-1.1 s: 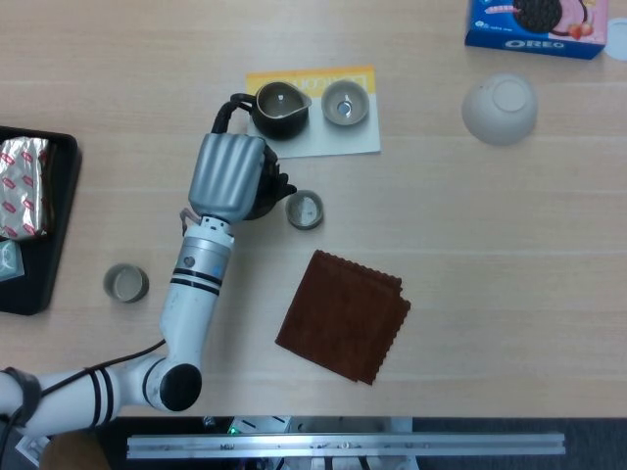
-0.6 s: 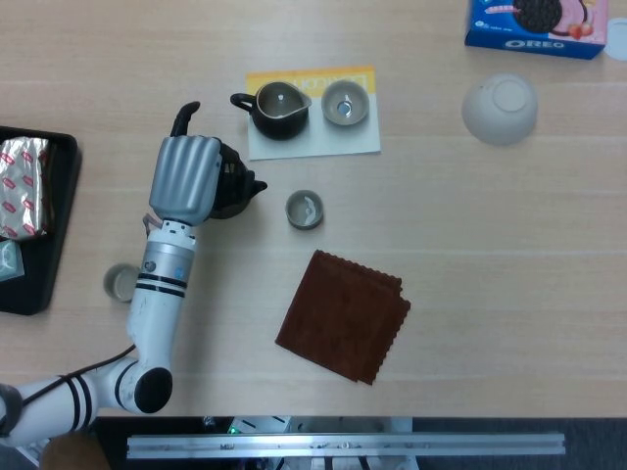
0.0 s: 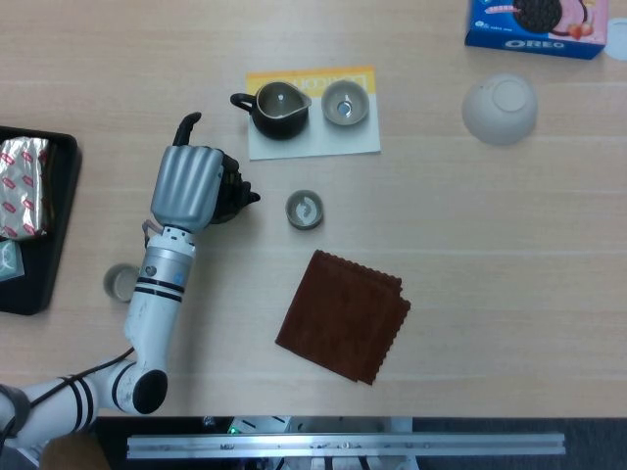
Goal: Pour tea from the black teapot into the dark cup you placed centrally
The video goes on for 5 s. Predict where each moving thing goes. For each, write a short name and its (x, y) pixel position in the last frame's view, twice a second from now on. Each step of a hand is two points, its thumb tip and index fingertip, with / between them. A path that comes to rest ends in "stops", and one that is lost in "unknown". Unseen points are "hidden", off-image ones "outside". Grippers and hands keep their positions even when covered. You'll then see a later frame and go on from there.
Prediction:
black teapot: (215, 189) (201, 183) (188, 180) (180, 179) (177, 178) stops
five-fingered robot hand: (247, 186)/(234, 174) (233, 182)/(221, 169) (216, 177)/(204, 166) (202, 173)/(190, 163) (189, 172)/(179, 160) (190, 171)/(179, 153) (202, 166)/(186, 136) (192, 176)/(175, 123) (148, 191)/(134, 127) (68, 245)/(61, 163) (26, 257)/(13, 187)

